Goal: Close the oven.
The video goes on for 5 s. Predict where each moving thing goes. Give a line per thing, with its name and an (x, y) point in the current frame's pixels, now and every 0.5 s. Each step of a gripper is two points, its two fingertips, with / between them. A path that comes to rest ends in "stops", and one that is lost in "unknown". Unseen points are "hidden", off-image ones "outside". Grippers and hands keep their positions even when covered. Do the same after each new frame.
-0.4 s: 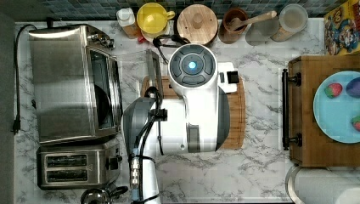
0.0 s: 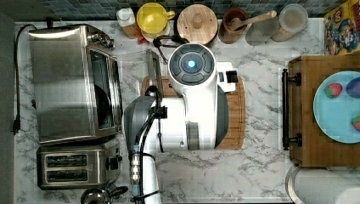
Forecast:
gripper: (197, 95)/(193, 91) (187, 83)/(182, 81) (171, 95)/(166, 96) (194, 84)/(190, 84) (192, 81)/(188, 81) (172, 88)/(168, 87) (169, 97)/(166, 97) (170, 90)/(167, 90) (166, 84)/(163, 84) (166, 85)/(163, 86) (166, 89)/(163, 90)

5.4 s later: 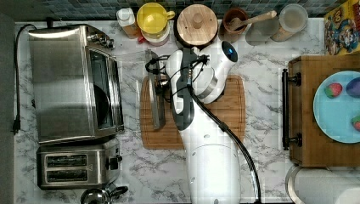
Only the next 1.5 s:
glass toaster oven door: (138, 91) (135, 91) (122, 90) (106, 90)
gripper: (164, 88)/(161, 89) (160, 92)/(156, 91) (142, 92)/(138, 93) (105, 93)/(100, 95)

